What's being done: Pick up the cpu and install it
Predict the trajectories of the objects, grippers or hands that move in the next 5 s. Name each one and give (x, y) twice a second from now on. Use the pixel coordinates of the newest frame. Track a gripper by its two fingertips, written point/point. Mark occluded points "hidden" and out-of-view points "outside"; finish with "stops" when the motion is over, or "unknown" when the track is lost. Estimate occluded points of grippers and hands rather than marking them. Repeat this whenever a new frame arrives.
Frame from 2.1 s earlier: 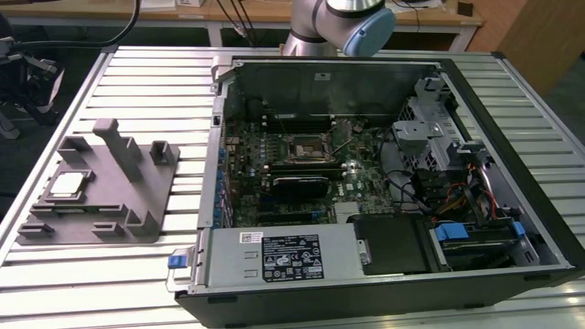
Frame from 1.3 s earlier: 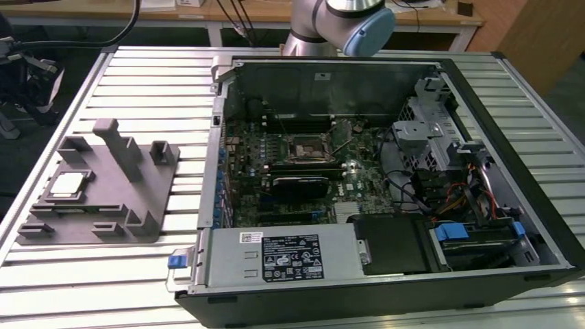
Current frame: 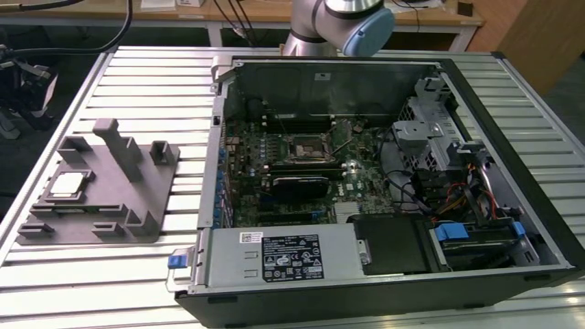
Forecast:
gripper: (46, 125)/(46, 125) (45, 127)/(44, 127) (44, 129)/(44, 129) (44, 131)/(44, 131) (45, 133)/(44, 133) (45, 136)/(45, 136) (46, 140)/(46, 140) (46, 144)/(46, 144) (47, 147)/(46, 147) (47, 150)/(47, 150) (49, 153)/(48, 153)

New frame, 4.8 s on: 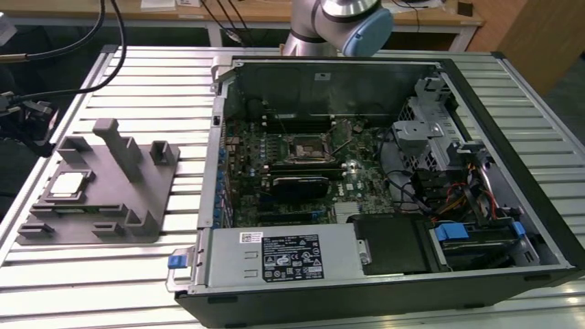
gripper: (48, 151)/(48, 151) (49, 154)/(49, 154) (50, 157)/(50, 157) (50, 160)/(50, 160) (51, 162)/(51, 162) (52, 165)/(52, 165) (53, 168)/(53, 168) (54, 170)/(53, 170) (55, 173)/(55, 173) (57, 176)/(57, 176) (59, 178)/(58, 178)

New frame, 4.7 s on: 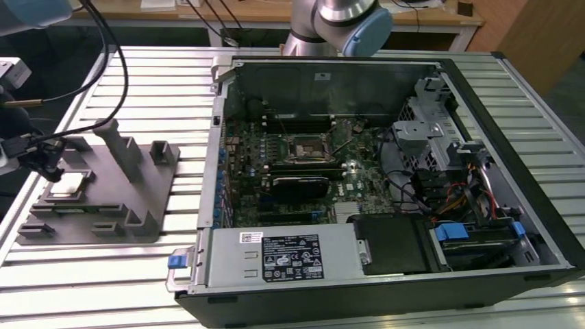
gripper: (58, 176)/(57, 176) (59, 179)/(59, 179) (61, 181)/(61, 181) (61, 181)/(61, 181) (62, 181)/(61, 181) (68, 181)/(55, 181) (73, 181)/(48, 181) (75, 181)/(47, 181) (77, 182)/(49, 181) stops

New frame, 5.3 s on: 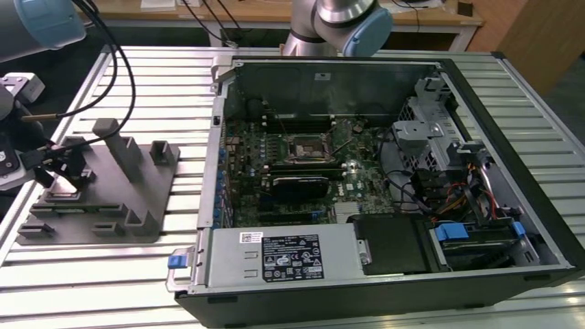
silver square CPU: (68, 184) (68, 184) (68, 184) (68, 184) (68, 184) (68, 184) (67, 184) (65, 182) (62, 179) (58, 176) (55, 172)
gripper: (81, 183)/(53, 183) (82, 183)/(54, 183) (82, 184)/(55, 183) (83, 185)/(56, 184) (83, 185)/(56, 184) (82, 185)/(57, 185) (82, 185)/(58, 185) (81, 183)/(56, 183) (79, 181)/(53, 180) (76, 178)/(50, 177) (73, 174)/(46, 174)

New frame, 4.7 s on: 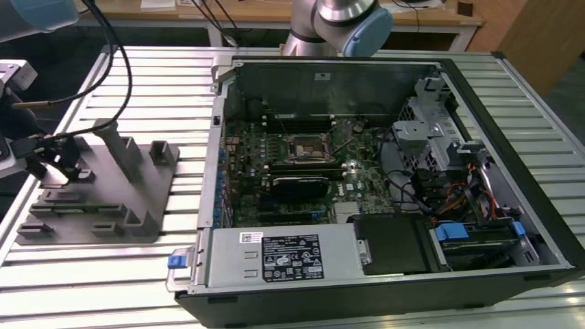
silver square CPU: (57, 175) (53, 171) (50, 168) (45, 164) (39, 159) (33, 153) (26, 147) (20, 141) (13, 134) (6, 128) (3, 122)
gripper: (75, 176)/(49, 176) (71, 172)/(45, 172) (68, 168)/(41, 168) (64, 164)/(36, 164) (60, 159)/(32, 159) (55, 154)/(26, 153) (49, 148)/(20, 147) (44, 142)/(14, 142) (39, 136)/(9, 136) (34, 130)/(2, 130) (28, 124)/outside

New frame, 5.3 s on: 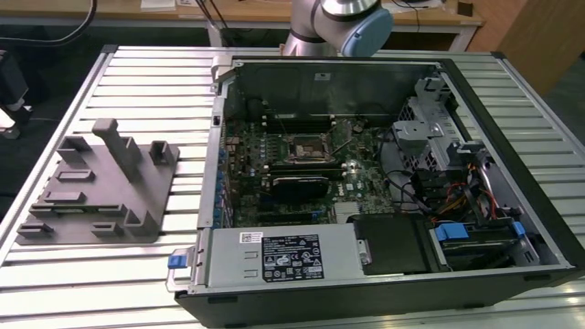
silver square CPU: (1, 118) hidden hidden hidden hidden hidden hidden hidden hidden hidden (0, 88)
gripper: (25, 120)/outside (20, 114)/outside (14, 108)/outside (9, 102)/outside (3, 96)/outside outside outside outside outside (7, 87)/outside (16, 87)/outside

